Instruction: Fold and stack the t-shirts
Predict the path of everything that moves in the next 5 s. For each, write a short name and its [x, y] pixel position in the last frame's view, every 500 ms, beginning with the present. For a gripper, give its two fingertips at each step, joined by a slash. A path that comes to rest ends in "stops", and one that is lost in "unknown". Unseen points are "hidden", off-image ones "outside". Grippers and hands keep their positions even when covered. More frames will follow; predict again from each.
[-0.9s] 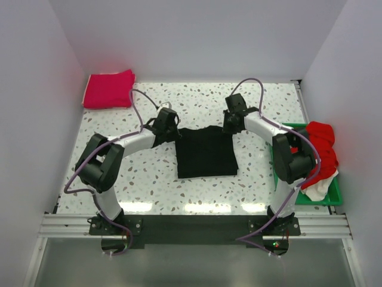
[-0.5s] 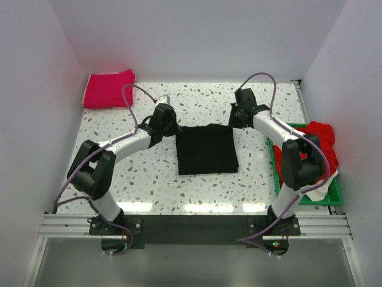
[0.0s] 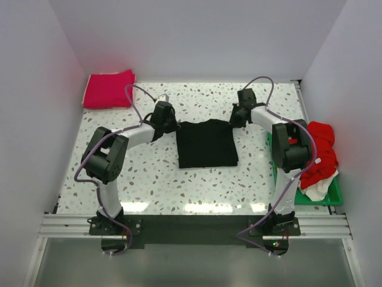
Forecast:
folded black t-shirt: [207, 143] [206, 143] [206, 143] [206, 143] [205, 141] [172, 117] [145, 93] [137, 86] [132, 82] [129, 78] [125, 77]
robot's left gripper: [178, 125]/[178, 125] [165, 116]/[177, 112] [172, 144]/[183, 141] [175, 146]/[186, 143] [185, 141]/[185, 141] [155, 106]/[155, 106] [129, 79]/[129, 79] [124, 72]/[124, 72] [123, 68]/[123, 68] [121, 63]/[121, 63] [116, 62]/[116, 62]
robot's right gripper: [230, 126]/[231, 126] [233, 123]/[242, 126] [223, 140]/[232, 141] [223, 143]/[232, 144] [221, 143]/[230, 145] [213, 138]/[222, 140] [207, 146]/[216, 147] stops

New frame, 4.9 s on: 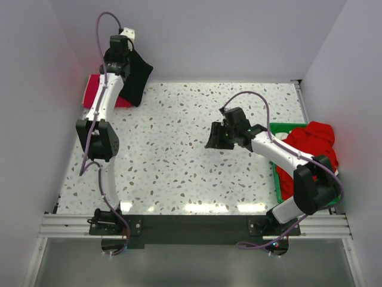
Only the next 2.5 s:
folded black t-shirt: [127, 77] [113, 79] [111, 87] stops
robot's left gripper: [118, 62]/[118, 62] [97, 63]/[97, 63] [81, 68]/[101, 65] [105, 87]/[124, 80] [167, 128]/[187, 129] [172, 144]/[191, 148]
robot's right gripper: [207, 146]/[216, 147] [207, 150]/[216, 150] [207, 148]/[217, 149] [212, 142]/[222, 143] [224, 140]/[235, 140] [238, 144]/[248, 145]

